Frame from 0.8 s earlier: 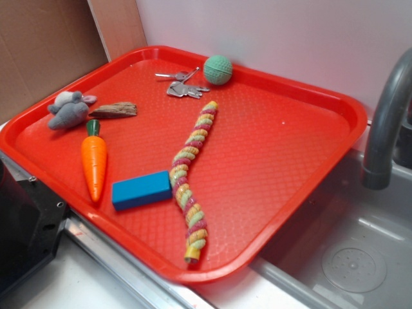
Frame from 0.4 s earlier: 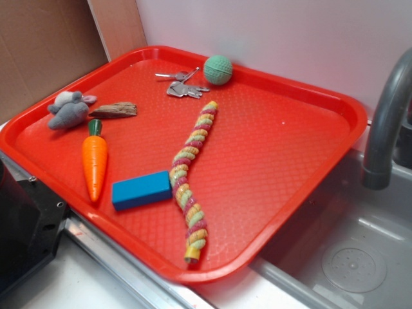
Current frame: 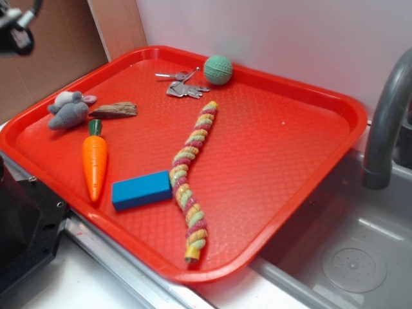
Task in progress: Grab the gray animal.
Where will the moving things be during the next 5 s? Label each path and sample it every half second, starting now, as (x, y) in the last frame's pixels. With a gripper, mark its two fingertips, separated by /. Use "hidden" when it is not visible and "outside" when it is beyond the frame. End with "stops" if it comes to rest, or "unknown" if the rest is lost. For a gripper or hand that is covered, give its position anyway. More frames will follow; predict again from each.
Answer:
gray plush animal: (71, 110) (71, 109) (74, 106) (74, 103) (73, 99) (80, 102) stops
robot's right gripper: outside/(21, 57) (36, 92)/(77, 92) (46, 111)/(84, 113) (43, 134)/(79, 141) (45, 136)/(75, 144) (30, 141)/(42, 146) (85, 46)/(98, 50) (52, 62)/(77, 79) (36, 77)/(83, 83) (41, 79)/(88, 81) (47, 104)/(89, 102)

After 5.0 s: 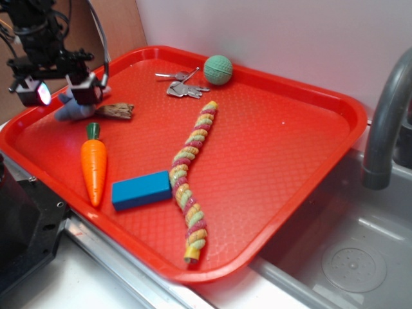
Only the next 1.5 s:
gray plush animal: (79, 104) (91, 94) (95, 77) (88, 47)
brown piece of wood: (113, 111) (131, 105) (142, 102) (143, 101)
robot's right gripper: (47, 104)/(89, 102) (80, 98)/(119, 101) (88, 98)/(118, 101) (83, 64)/(111, 68)

